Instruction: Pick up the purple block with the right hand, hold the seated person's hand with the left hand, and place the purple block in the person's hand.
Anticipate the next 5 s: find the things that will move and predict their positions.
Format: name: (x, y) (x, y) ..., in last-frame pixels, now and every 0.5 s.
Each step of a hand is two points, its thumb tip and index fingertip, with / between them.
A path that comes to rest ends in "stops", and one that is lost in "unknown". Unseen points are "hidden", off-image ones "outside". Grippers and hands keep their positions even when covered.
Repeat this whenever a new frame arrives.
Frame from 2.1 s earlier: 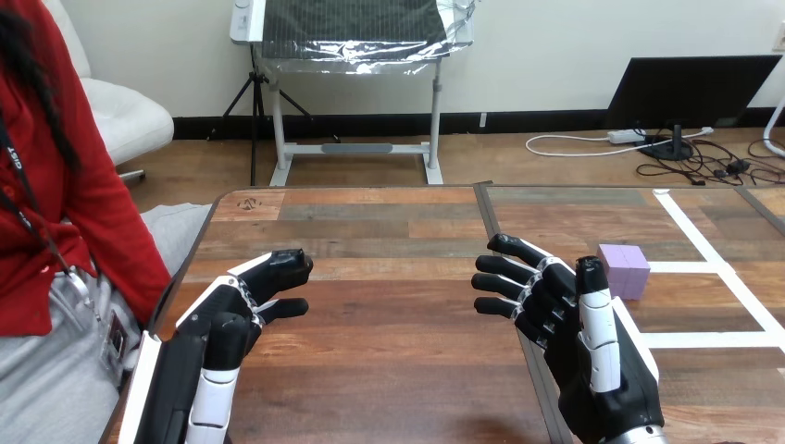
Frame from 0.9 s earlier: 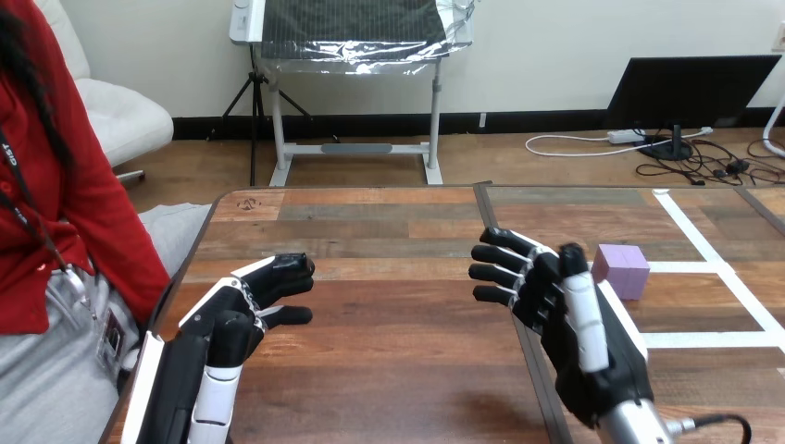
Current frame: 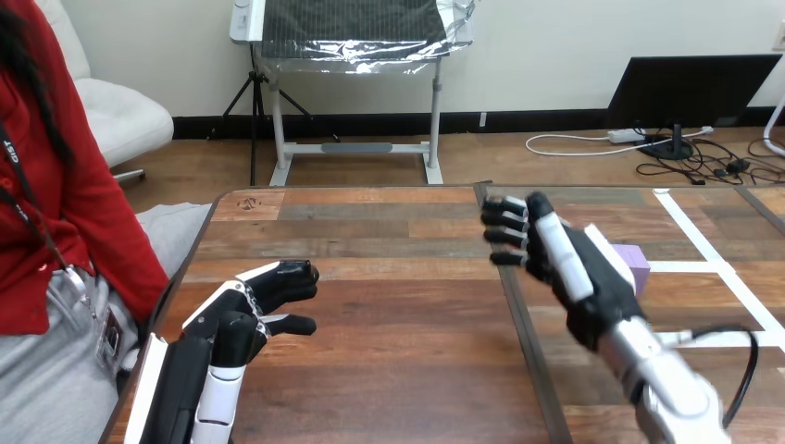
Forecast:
left robot hand: (237, 319)/(313, 271) (237, 319)/(315, 274) (239, 318)/(316, 276) (241, 316)/(316, 276) (242, 309)/(318, 269) (244, 290)/(322, 249) (244, 278)/(325, 235) stops
right robot hand: (536, 197)/(485, 205) (528, 174)/(508, 181) (525, 163)/(534, 169) (532, 164)/(559, 164) (553, 165)/(593, 155) (573, 158)/(619, 144) (576, 160)/(625, 150) (571, 172)/(621, 169) (562, 200)/(611, 195) (554, 228)/(602, 221) (551, 237)/(600, 229)
human hand: outside outside (128, 246)/(141, 268) (282, 216)/(294, 239) (330, 278)/(328, 301) (333, 296)/(326, 316) stops

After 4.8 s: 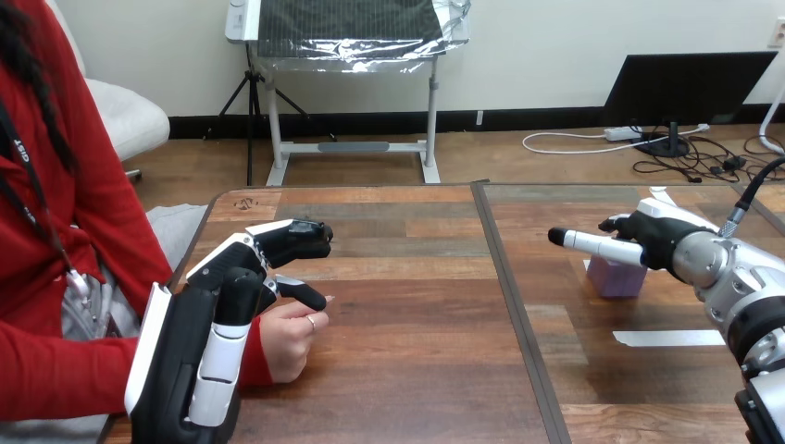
purple block: (621, 271) (621, 271) (617, 272) (611, 280) (608, 286) stops
right robot hand: (552, 235)/(601, 226) (550, 239)/(598, 235) (550, 239)/(597, 242) (551, 231)/(597, 251) (553, 214)/(596, 250) (561, 186)/(599, 232) (572, 166)/(603, 214) (580, 152)/(606, 202) (566, 177)/(599, 205) (551, 202)/(591, 207) (548, 214)/(593, 210)

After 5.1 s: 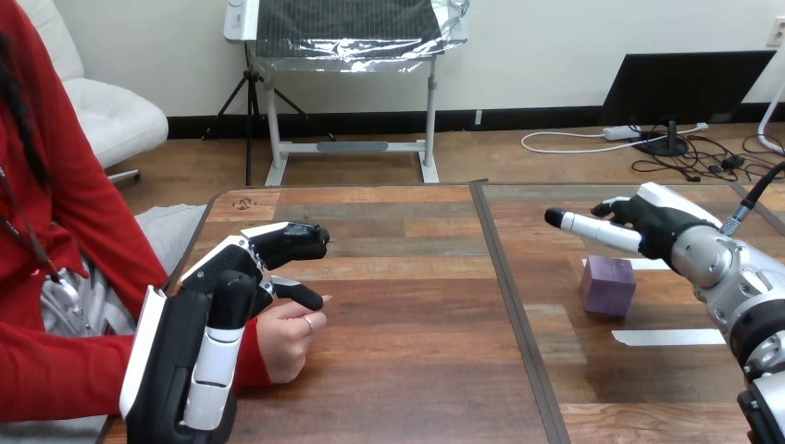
purple block: (608, 286) (608, 286) (608, 286) (608, 286) (608, 286) (608, 286) (608, 286) (607, 288) (602, 293) (597, 297) (594, 301)
right robot hand: (548, 216)/(594, 211) (547, 224)/(591, 220) (543, 244)/(591, 234) (538, 274)/(589, 254) (543, 298)/(592, 254) (552, 310)/(593, 255) (561, 321)/(594, 255) (574, 329)/(591, 258) (587, 334)/(592, 261) (588, 331)/(595, 265) (590, 327)/(598, 269)

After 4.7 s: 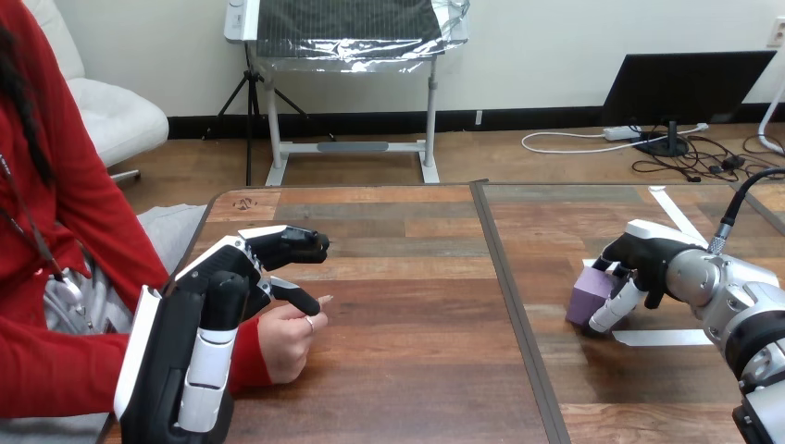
purple block: (595, 299) (594, 303) (593, 305) (593, 305) (593, 304) (588, 303) (579, 300) (570, 296) (563, 291) (558, 281) (554, 266)
left robot hand: (226, 278)/(324, 242) (227, 279)/(325, 243) (225, 280)/(322, 243) (222, 280)/(319, 243) (222, 280)/(316, 245) (235, 286)/(308, 246) (261, 306)/(284, 238) (287, 326)/(261, 229) (294, 359)/(254, 236) (289, 372)/(260, 244) (287, 367)/(267, 247)
right robot hand: (589, 330)/(596, 267) (591, 325)/(599, 270) (590, 322)/(600, 272) (588, 319)/(600, 272) (587, 318)/(599, 271) (582, 318)/(596, 270) (574, 314)/(587, 267) (565, 311)/(579, 264) (558, 306)/(572, 259) (553, 296)/(567, 248) (548, 283)/(561, 234)

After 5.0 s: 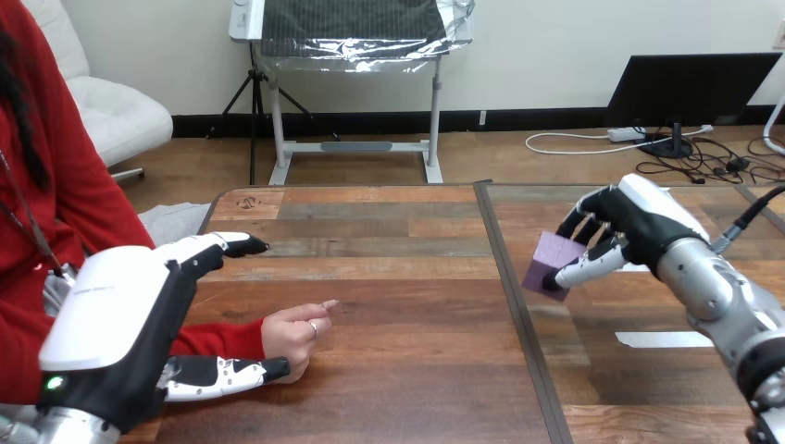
purple block: (554, 266) (555, 256) (556, 246) (557, 235) (558, 232) (558, 231) (556, 231) (553, 232) stops
left robot hand: (287, 367)/(267, 247) (291, 372)/(274, 257) (294, 377)/(281, 267) (298, 383)/(288, 277) (288, 389)/(286, 286) (269, 394)/(277, 289) (256, 404)/(267, 299) (248, 407)/(261, 304) (253, 404)/(264, 310) (261, 405)/(268, 315) (263, 406)/(267, 315)
right robot hand: (548, 283)/(561, 234) (548, 273)/(561, 223) (547, 263)/(561, 212) (547, 253)/(562, 201) (548, 251)/(563, 197) (548, 253)/(565, 195) (548, 256)/(563, 195) (546, 259)/(561, 196) stops
human hand: (337, 302)/(330, 321) (338, 302)/(330, 322) (338, 303)/(330, 322) (339, 303)/(330, 323) (339, 305)/(331, 326) (341, 316)/(331, 334) (344, 317)/(333, 334) (348, 319)/(336, 335) (357, 324)/(342, 339) (366, 326)/(350, 340) (371, 325)/(354, 339)

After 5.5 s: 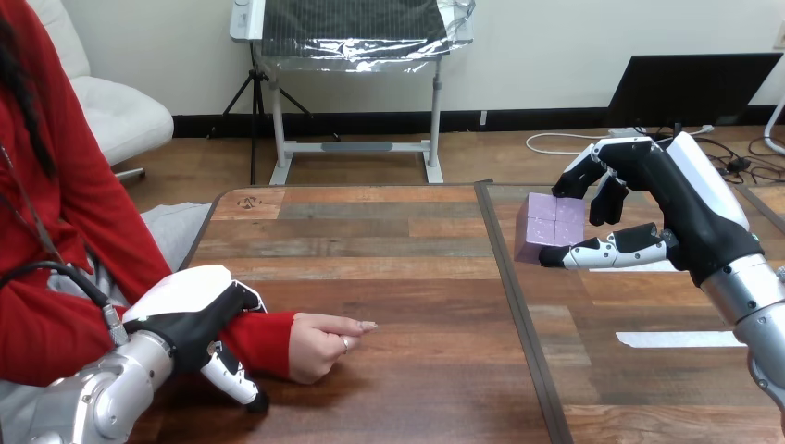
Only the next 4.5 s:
purple block: (549, 229) (550, 229) (551, 229) (551, 228) (553, 230) (554, 234) (550, 237) (546, 244) (535, 250) (527, 253)
left robot hand: (265, 406)/(265, 314) (267, 405)/(265, 315) (269, 401)/(264, 319) (272, 396)/(266, 322) (272, 393)/(267, 322) (274, 390)/(268, 320) (281, 381)/(272, 310) (291, 365)/(278, 295) (295, 357)/(282, 287) (297, 353)/(283, 283)
right robot hand: (542, 256)/(556, 193) (542, 256)/(556, 193) (543, 256)/(557, 193) (543, 255)/(558, 192) (545, 256)/(561, 193) (546, 259)/(562, 197) (544, 262)/(558, 202) (540, 267)/(554, 208) (529, 272)/(544, 214) (521, 275)/(537, 217)
human hand: (375, 325)/(358, 339) (376, 323)/(359, 337) (373, 319)/(357, 334) (371, 319)/(358, 335) (371, 316)/(360, 334) (372, 311)/(364, 331) (375, 296)/(389, 321) (380, 276)/(419, 312) (386, 272)/(431, 311) (389, 272)/(434, 312)

